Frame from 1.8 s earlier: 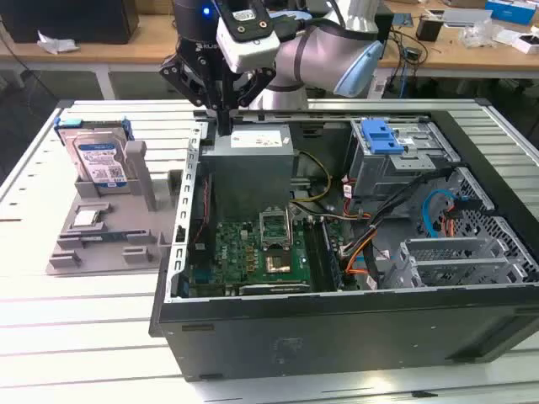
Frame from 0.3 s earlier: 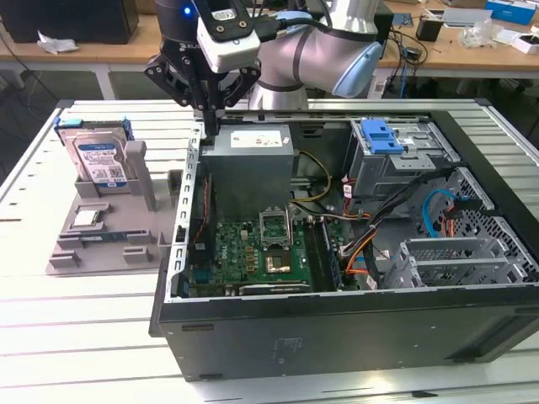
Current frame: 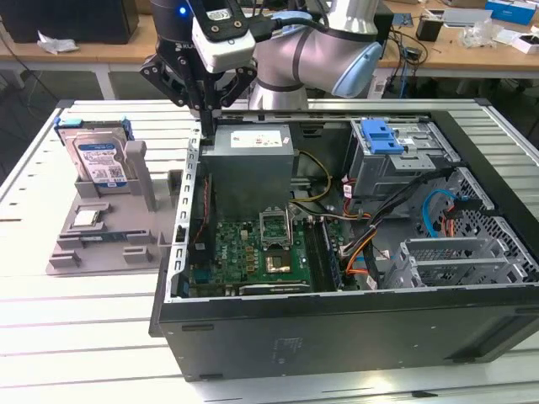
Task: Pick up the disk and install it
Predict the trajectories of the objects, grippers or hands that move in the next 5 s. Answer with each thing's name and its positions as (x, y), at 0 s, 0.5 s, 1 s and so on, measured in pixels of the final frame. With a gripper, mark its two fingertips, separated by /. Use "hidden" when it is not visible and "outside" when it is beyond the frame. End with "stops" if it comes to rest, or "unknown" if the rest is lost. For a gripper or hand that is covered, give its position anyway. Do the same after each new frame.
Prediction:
black robot gripper: (205, 136)/(211, 135) (199, 136)/(206, 135) (194, 136)/(200, 135) (188, 136)/(195, 135) (183, 136)/(190, 135) (178, 136)/(184, 135) (172, 136)/(179, 135) (167, 136)/(174, 135) (162, 136)/(168, 135) (156, 136)/(163, 135) (149, 136)/(156, 135)

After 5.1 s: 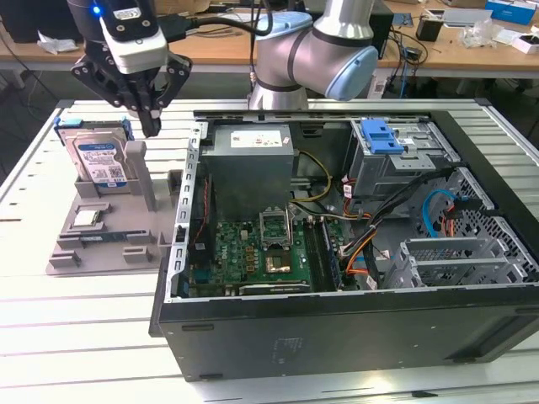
black robot gripper: (148, 136)/(155, 136) (143, 136)/(150, 136) (138, 136)/(144, 136) (132, 136)/(139, 136) (127, 137)/(134, 136) (122, 137)/(128, 136) (116, 137)/(123, 136) (110, 137)/(117, 136) (104, 137)/(111, 136) (99, 138)/(105, 136) (93, 138)/(100, 136)

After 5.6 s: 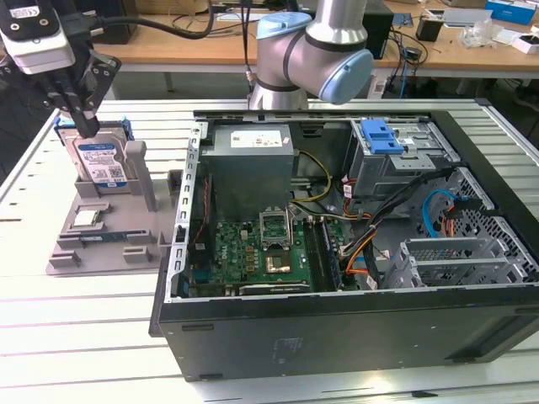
black robot gripper: (86, 138)/(93, 136) (80, 138)/(87, 136) (73, 138)/(80, 136) (66, 138)/(72, 136) (56, 138)/(63, 136) (50, 138)/(56, 136) (44, 138)/(51, 136) (40, 138)/(46, 136) (36, 139)/(43, 136) (33, 139)/(40, 137) (30, 139)/(36, 137)

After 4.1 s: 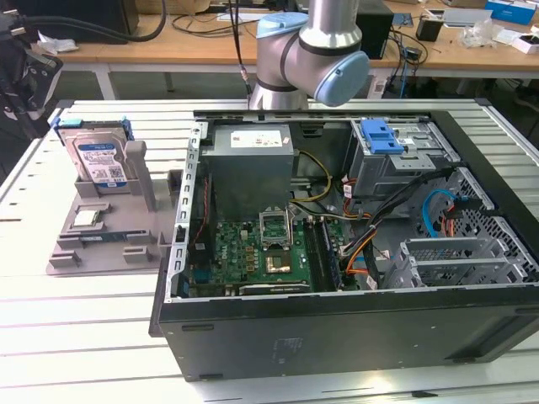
black robot gripper: (35, 139)/(42, 136) (32, 139)/(39, 137) (29, 139)/(35, 137) (24, 139)/(31, 137) (20, 139)/(27, 137) (16, 140)/(23, 137) (12, 140)/(19, 137) (14, 134)/(21, 132) (17, 129)/(23, 127) (20, 124)/(26, 121) (21, 123)/(26, 120)

